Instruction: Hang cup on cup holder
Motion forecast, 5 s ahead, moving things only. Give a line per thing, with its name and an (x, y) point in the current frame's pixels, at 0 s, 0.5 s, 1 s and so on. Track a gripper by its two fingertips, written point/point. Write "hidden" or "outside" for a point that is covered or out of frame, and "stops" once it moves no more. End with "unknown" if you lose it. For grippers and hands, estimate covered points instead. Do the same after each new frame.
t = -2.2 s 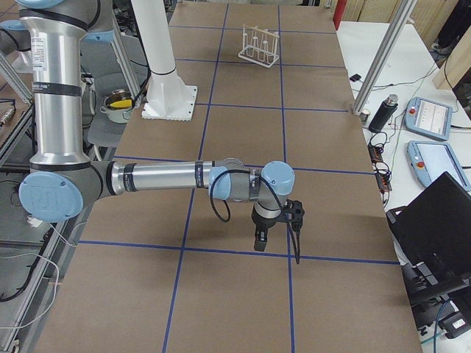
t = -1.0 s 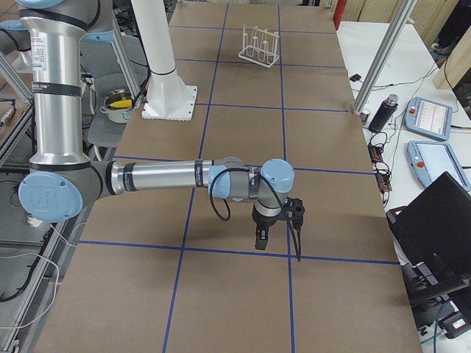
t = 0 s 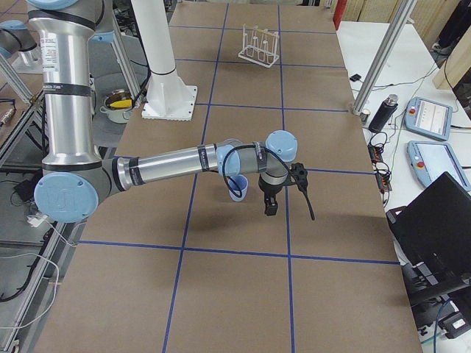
light blue cup: (238, 188) (238, 188) (238, 188) (238, 188) (238, 183) (238, 170) hidden hidden hidden (255, 56) (248, 45)
robot's left gripper: outside outside outside outside outside outside outside outside (270, 4)/(270, 1) (269, 11)/(272, 2) (261, 21)/(266, 6)
robot's right gripper: (262, 189)/(266, 211) (246, 184)/(253, 205) (242, 180)/(249, 200) (239, 179)/(246, 199) (239, 186)/(243, 196) (240, 180)/(241, 181) (252, 146)/(252, 147) (267, 108)/(267, 109) (266, 86)/(266, 87) (255, 68)/(255, 69) (247, 55)/(247, 56)

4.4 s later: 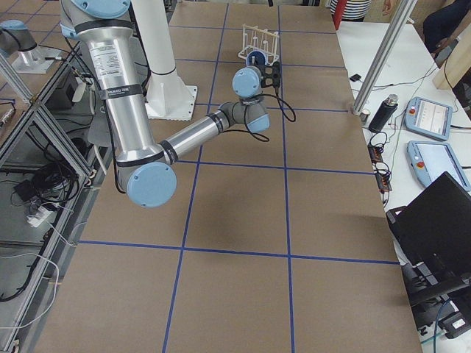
light blue cup: (256, 59) (249, 48) (242, 37) (236, 33) (233, 33) (231, 33) (231, 33) (230, 33) (230, 33) (228, 33) (232, 35)
robot's left gripper: (270, 8)/(272, 0) (263, 20)/(268, 6) (256, 23)/(263, 5) (247, 28)/(254, 10) (240, 31)/(248, 13) (234, 34)/(241, 17) (229, 37)/(236, 19) (227, 38)/(234, 23) (226, 37)/(232, 24) stops
robot's right gripper: (257, 71)/(257, 72) (249, 58)/(249, 59) (242, 48)/(242, 49) (236, 45)/(236, 46) (232, 45)/(232, 46) (231, 45)/(231, 46) (230, 45)/(230, 46) (230, 45)/(230, 46) (230, 43)/(230, 47) (228, 38)/(230, 54) (236, 49)/(239, 68)

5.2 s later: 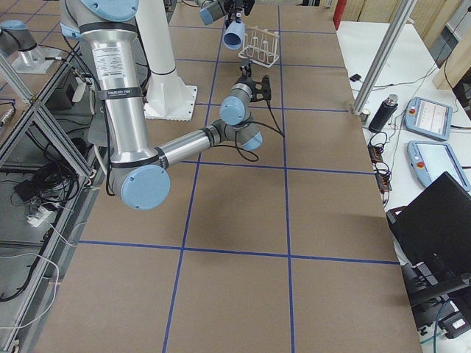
light blue cup: (234, 35) (255, 31) (260, 25) (263, 19) (266, 22) (267, 25) (268, 28) (266, 34) (265, 39) (264, 45) (263, 50)
robot's left gripper: (231, 36)/(236, 24) (253, 31)/(257, 24) (264, 19)/(266, 17) (262, 14)/(263, 17) (265, 15)/(265, 21) (267, 17)/(267, 24) (267, 22)/(266, 30) (265, 26)/(265, 34) (265, 32)/(265, 40) (265, 32)/(264, 42) (266, 20)/(264, 31)
robot's right gripper: (250, 62)/(253, 83) (282, 110)/(288, 132) (295, 158)/(304, 180) (294, 188)/(304, 210) (287, 203)/(295, 227) (281, 199)/(288, 222) (280, 199)/(287, 222) (280, 198)/(288, 221) (280, 197)/(288, 221) (280, 198)/(288, 221) (274, 200)/(281, 223)

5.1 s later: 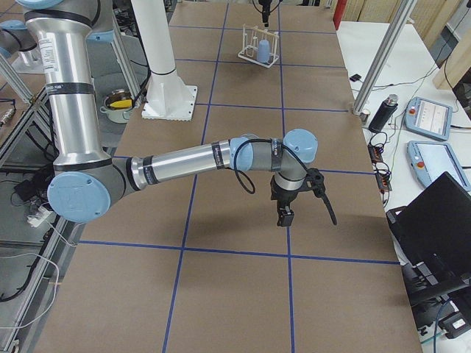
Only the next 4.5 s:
robot's left gripper: (267, 16)/(265, 27) outside outside outside outside stops
robot's right gripper: (273, 200)/(280, 224) (270, 206)/(275, 230) (261, 216)/(264, 242) (255, 221)/(257, 248) (260, 217)/(261, 244) (262, 213)/(263, 239) stops

